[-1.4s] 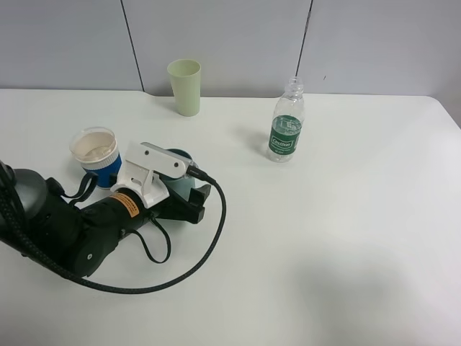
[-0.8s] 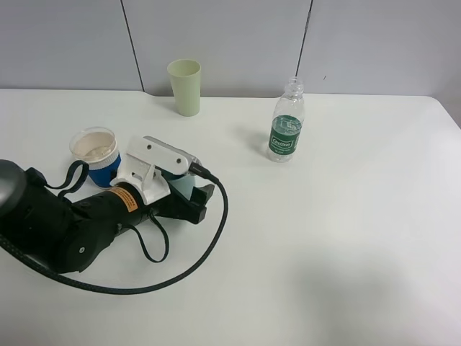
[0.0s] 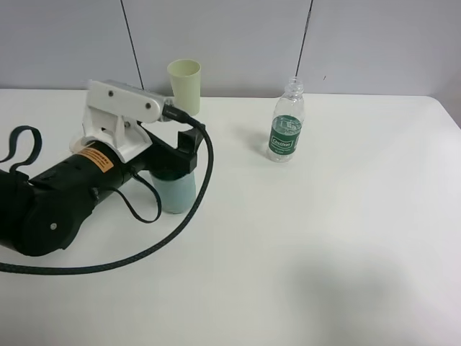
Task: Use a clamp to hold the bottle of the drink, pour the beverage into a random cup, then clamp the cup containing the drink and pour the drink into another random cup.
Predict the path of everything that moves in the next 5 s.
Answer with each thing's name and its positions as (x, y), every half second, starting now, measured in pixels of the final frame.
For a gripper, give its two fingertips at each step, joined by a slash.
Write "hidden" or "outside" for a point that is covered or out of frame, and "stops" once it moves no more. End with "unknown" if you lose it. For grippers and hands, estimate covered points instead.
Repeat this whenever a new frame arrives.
black robot gripper: (202, 130)/(151, 116) (192, 116)/(133, 102) (161, 88)/(90, 72) (131, 52)/(49, 37) (101, 20)/(12, 6) (68, 20)/(0, 7) outside outside outside outside outside

